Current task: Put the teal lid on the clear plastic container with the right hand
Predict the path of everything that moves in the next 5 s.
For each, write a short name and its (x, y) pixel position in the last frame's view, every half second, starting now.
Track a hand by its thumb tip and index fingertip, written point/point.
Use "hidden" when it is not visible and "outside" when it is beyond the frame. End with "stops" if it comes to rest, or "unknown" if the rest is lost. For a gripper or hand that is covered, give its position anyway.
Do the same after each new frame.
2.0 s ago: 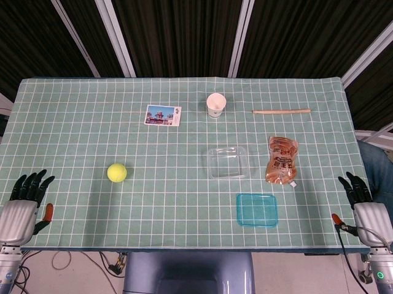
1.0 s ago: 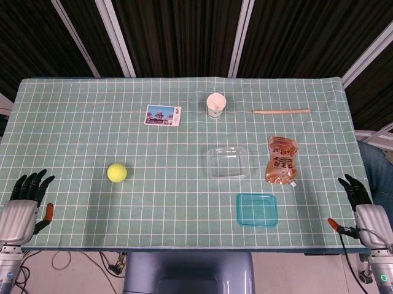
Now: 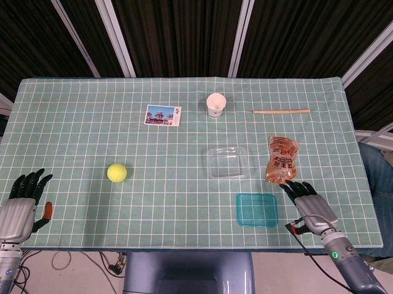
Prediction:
right robot hand: (290, 226)/(280, 185) (260, 225)/(251, 184) (256, 225)/(249, 186) (255, 226)/(249, 187) (256, 227)/(250, 188) (256, 228)/(249, 189) stops

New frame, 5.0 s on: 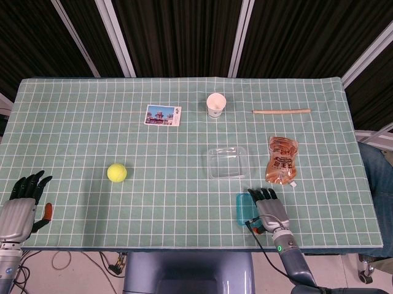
teal plastic lid: (257, 210) (257, 209) (254, 209) (252, 208) (254, 207) (257, 205) (271, 194) (270, 179) (247, 167) (231, 164) (228, 163)
left robot hand: (48, 203)/(52, 177) (48, 203)/(52, 177) (48, 204)/(52, 177) (48, 204)/(52, 178) (48, 204)/(52, 178) (48, 204)/(52, 178) (48, 203)/(52, 177) (48, 198)/(51, 171) (49, 192)/(52, 165) (46, 191)/(48, 164) (45, 191)/(47, 164)
right robot hand: (253, 228)/(248, 189) (252, 227)/(247, 187) (251, 227)/(245, 187) (250, 227)/(244, 187) (251, 225)/(245, 185) (253, 224)/(247, 183) (268, 213)/(262, 170) (268, 198)/(259, 154) (245, 186)/(236, 143) (230, 183)/(220, 142) (227, 181)/(217, 141)

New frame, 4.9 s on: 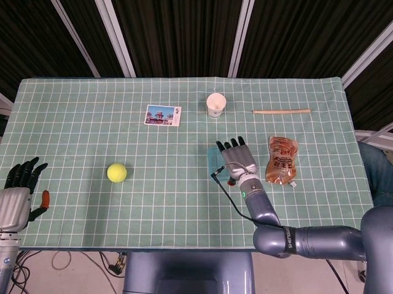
right robot hand: (228, 182)/(217, 142) (226, 179)/(217, 139) (223, 177)/(215, 137) (221, 177)/(212, 137) (222, 178)/(212, 140) (224, 179)/(213, 140) (225, 179)/(214, 141) stops

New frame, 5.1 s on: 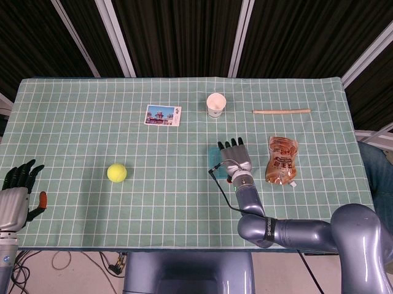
right robot hand: (227, 179)/(219, 142) (228, 181)/(219, 143) (236, 173)/(227, 132) (234, 160)/(232, 146) (240, 158)/(240, 155) (246, 162)/(246, 161) (254, 165)/(254, 165) (246, 170)/(246, 170) (244, 173)/(244, 172) stops

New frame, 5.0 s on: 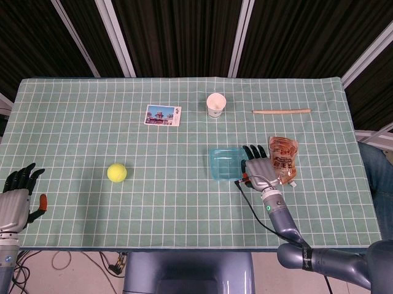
right robot hand: (244, 174)/(244, 173) (242, 164)/(242, 164) (243, 149)/(243, 149) (239, 150)/(239, 150) (239, 151)/(239, 151) (239, 152)/(239, 152) (233, 152)/(233, 152) (223, 153)/(223, 152) (216, 153)/(216, 153) stops

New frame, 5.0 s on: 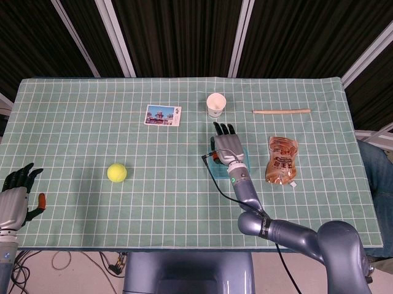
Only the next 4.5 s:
right robot hand: (213, 153)/(213, 152) (214, 153)/(214, 153) (214, 153)/(214, 152) (214, 153)/(214, 153) (216, 154)/(216, 153) (216, 154)/(216, 153) (216, 154)/(216, 153) (216, 155)/(216, 154) (220, 152)/(217, 127) (260, 165)/(260, 127)

